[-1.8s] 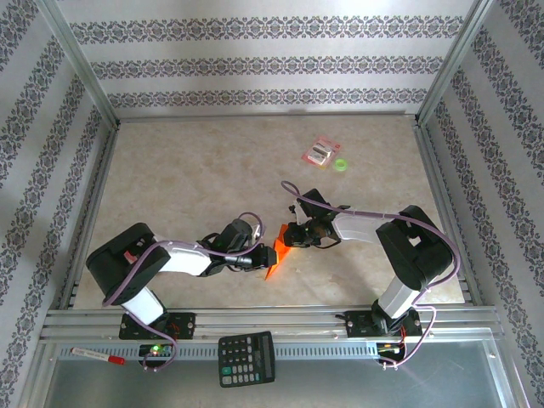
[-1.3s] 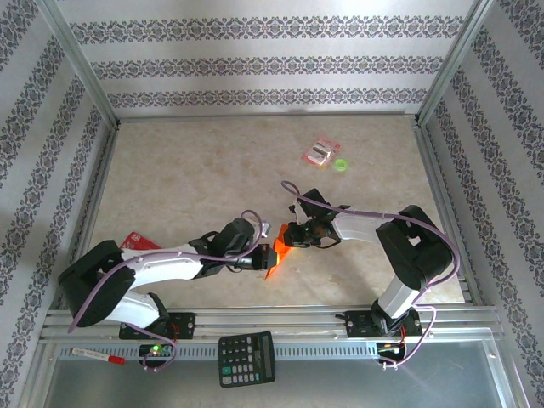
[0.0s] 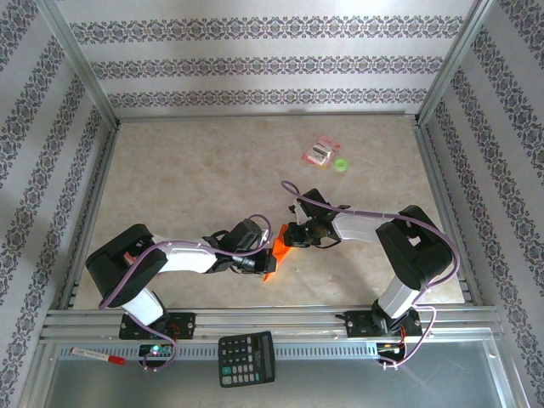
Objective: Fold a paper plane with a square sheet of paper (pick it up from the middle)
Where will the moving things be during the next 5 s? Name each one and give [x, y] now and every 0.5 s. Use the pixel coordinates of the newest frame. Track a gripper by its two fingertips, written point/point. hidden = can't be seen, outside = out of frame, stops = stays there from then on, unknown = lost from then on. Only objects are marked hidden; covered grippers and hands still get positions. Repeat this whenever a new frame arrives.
robot's left gripper: [276, 268]/[276, 268] [274, 266]/[274, 266] [271, 266]/[271, 266] [268, 267]/[268, 267] [270, 267]/[271, 267] [271, 273]/[271, 273] [269, 271]/[270, 271] [269, 272]/[269, 272] [265, 275]/[265, 275] [266, 268]/[267, 268] [271, 269]/[271, 269]

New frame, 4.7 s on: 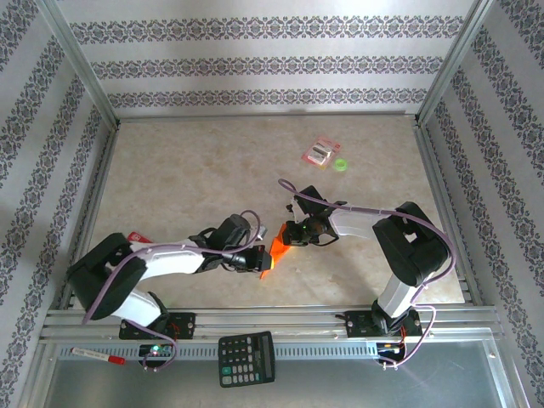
robot's right gripper: [286, 243]/[286, 243] [286, 243]/[286, 243] [285, 243]/[287, 243] [283, 238]/[287, 239] [280, 259]/[280, 259] [272, 262]/[272, 262] [271, 261]/[271, 261] [276, 249]/[276, 249] [274, 250]/[274, 250] stops

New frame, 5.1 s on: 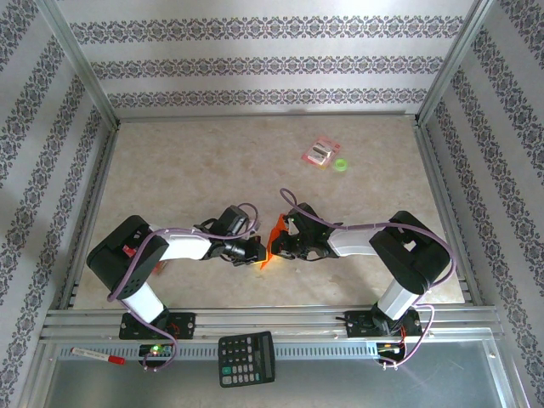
robot's left gripper: [267, 259]/[267, 259] [266, 261]/[267, 261] [265, 263]/[265, 263] [265, 263]/[265, 263] [265, 263]/[265, 263] [266, 262]/[266, 262] [258, 256]/[267, 255] [225, 230]/[238, 225] [224, 235]/[237, 231] [225, 237]/[238, 233] [233, 241]/[245, 235]
robot's right gripper: [272, 252]/[272, 252] [273, 252]/[273, 252] [276, 247]/[276, 247] [284, 235]/[284, 235] [291, 223]/[291, 223] [296, 213]/[296, 213] [301, 202]/[305, 205] [264, 232]/[293, 235] [275, 234]/[296, 236] [291, 236]/[292, 236] [277, 231]/[277, 231]

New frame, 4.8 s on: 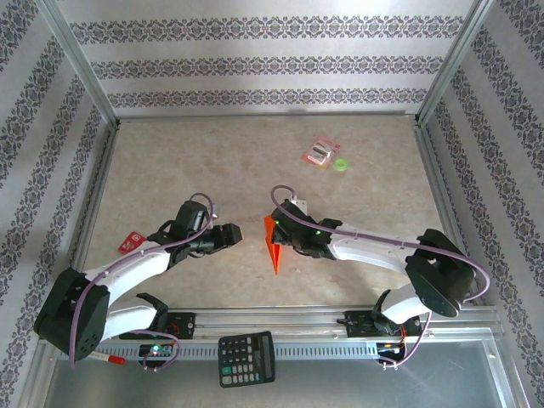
robot's left gripper: [229, 241]/[242, 236] [241, 248]/[253, 243] [256, 247]/[265, 243] [264, 240]/[265, 240] [260, 236]/[260, 236] [257, 237]/[263, 234] [248, 227]/[258, 222] [185, 185]/[212, 179] [152, 194]/[182, 191] [164, 193]/[192, 194] [164, 193]/[192, 193]
robot's right gripper: [280, 230]/[280, 230] [282, 238]/[282, 238] [282, 238]/[282, 238] [285, 238]/[285, 238] [287, 235]/[287, 235] [285, 234]/[288, 235] [289, 222]/[296, 225] [342, 178]/[372, 186] [371, 199]/[402, 205] [360, 188]/[389, 192] [355, 185]/[384, 187]

